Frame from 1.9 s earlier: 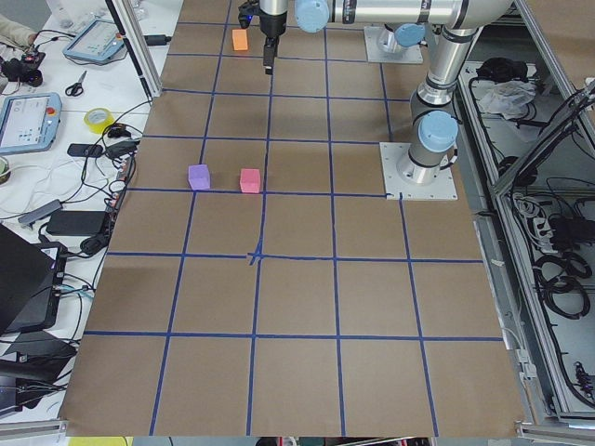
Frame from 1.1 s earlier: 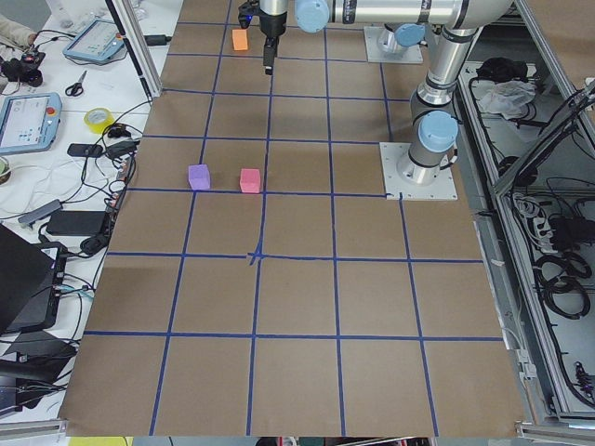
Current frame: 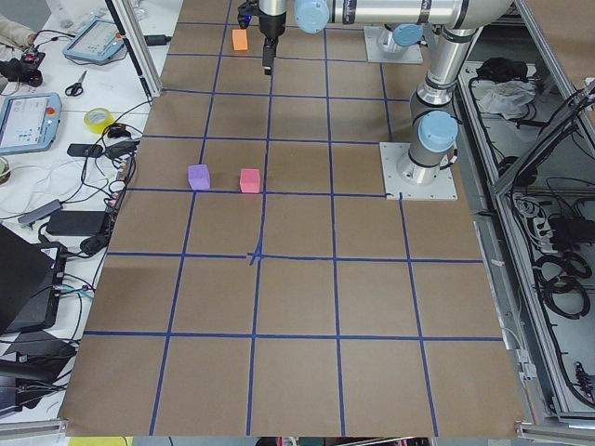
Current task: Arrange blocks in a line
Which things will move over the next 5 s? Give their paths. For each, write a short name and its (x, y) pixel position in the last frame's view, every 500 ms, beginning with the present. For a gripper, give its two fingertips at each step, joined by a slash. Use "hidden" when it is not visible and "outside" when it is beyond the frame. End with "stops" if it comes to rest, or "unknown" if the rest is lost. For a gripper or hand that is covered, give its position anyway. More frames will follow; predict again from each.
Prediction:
orange block: (240, 39) (240, 39) (240, 41) (239, 46) (237, 51) (236, 63) (233, 82) (232, 94) stops
robot's left gripper: (268, 75)/(272, 59) (268, 76)/(272, 59) (268, 76)/(272, 59) (268, 76)/(272, 59) (268, 76)/(272, 59) (268, 76)/(272, 59) (268, 77)/(272, 60) (268, 78)/(271, 61) (267, 78)/(271, 61) (266, 83)/(269, 66) (250, 91)/(254, 74)
robot's right gripper: outside (240, 18)/(240, 6) (236, 38)/(235, 27) (239, 46)/(239, 36) (238, 50)/(238, 43) (234, 76)/(235, 69) (230, 99)/(231, 91) (231, 100)/(232, 92) (231, 101)/(233, 91) (229, 86)/(231, 73) (241, 31)/(244, 18)

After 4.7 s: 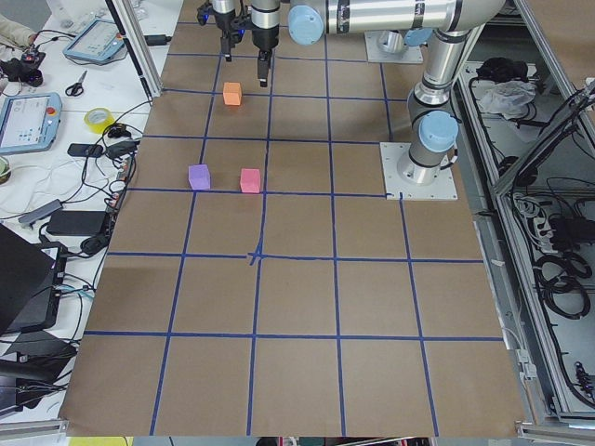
orange block: (232, 94) (232, 94) (232, 94) (232, 94) (232, 94) (232, 93) (231, 92) (224, 101) (213, 114) (218, 158) (220, 171)
robot's left gripper: (263, 87)/(266, 71) (244, 92)/(248, 74) (233, 92)/(238, 74) (225, 94)/(229, 78) (226, 95)/(227, 79) (229, 100)/(230, 85) (232, 102)/(233, 92) (226, 100)/(227, 91) (214, 123)/(215, 113) (216, 166)/(218, 155) (222, 185)/(224, 173)
robot's right gripper: (230, 62)/(233, 50) (258, 14)/(259, 2) outside outside outside outside outside outside outside outside outside

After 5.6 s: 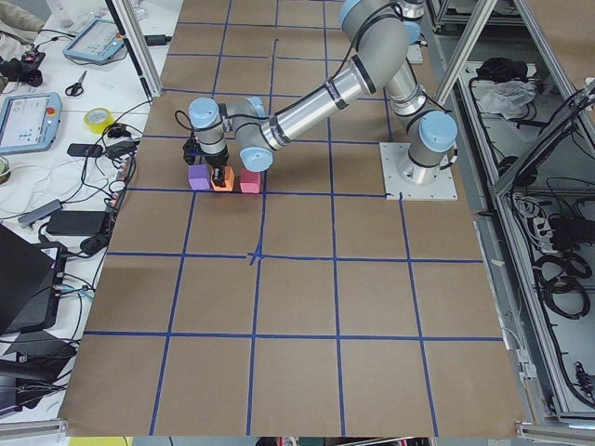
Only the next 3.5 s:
robot's left gripper: (223, 186)/(225, 174) (227, 183)/(228, 171) (224, 184)/(226, 172) (225, 185)/(226, 173) (226, 187)/(227, 175) (225, 182)/(229, 162) (239, 126)/(245, 108) (254, 73)/(262, 56)

